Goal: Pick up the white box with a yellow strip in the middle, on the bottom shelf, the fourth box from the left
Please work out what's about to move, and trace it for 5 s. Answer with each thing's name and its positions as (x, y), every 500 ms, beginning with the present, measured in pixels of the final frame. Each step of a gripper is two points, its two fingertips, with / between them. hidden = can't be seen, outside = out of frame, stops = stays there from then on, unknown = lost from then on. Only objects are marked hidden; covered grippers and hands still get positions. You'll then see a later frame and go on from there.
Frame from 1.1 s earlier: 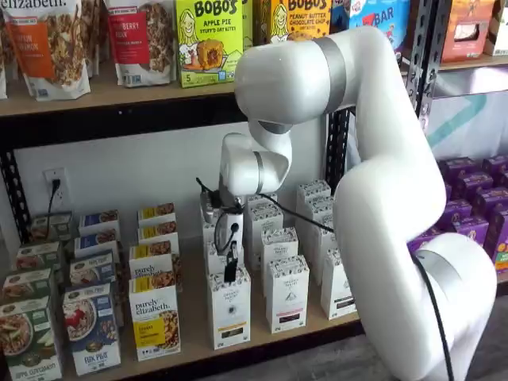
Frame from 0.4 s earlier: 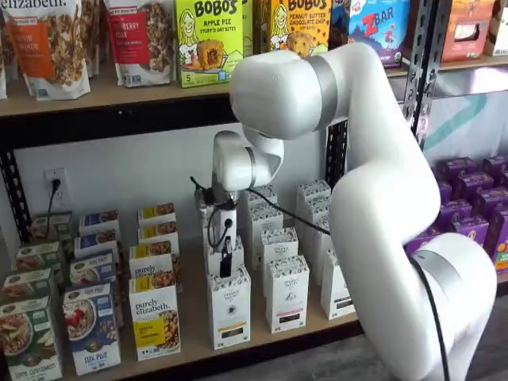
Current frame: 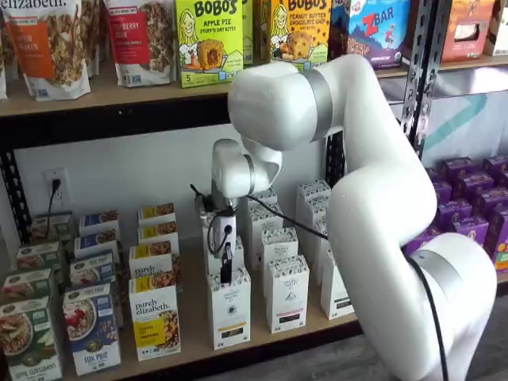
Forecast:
gripper: (226, 278)/(220, 256) (229, 284)/(223, 262) (231, 291)/(225, 269) (229, 299)/(223, 277) (226, 301)/(222, 282) (228, 301)/(223, 283) (228, 299)/(225, 285) (231, 300)/(227, 286) (235, 304)/(231, 289) (236, 302)/(231, 286) (236, 295)/(231, 279)

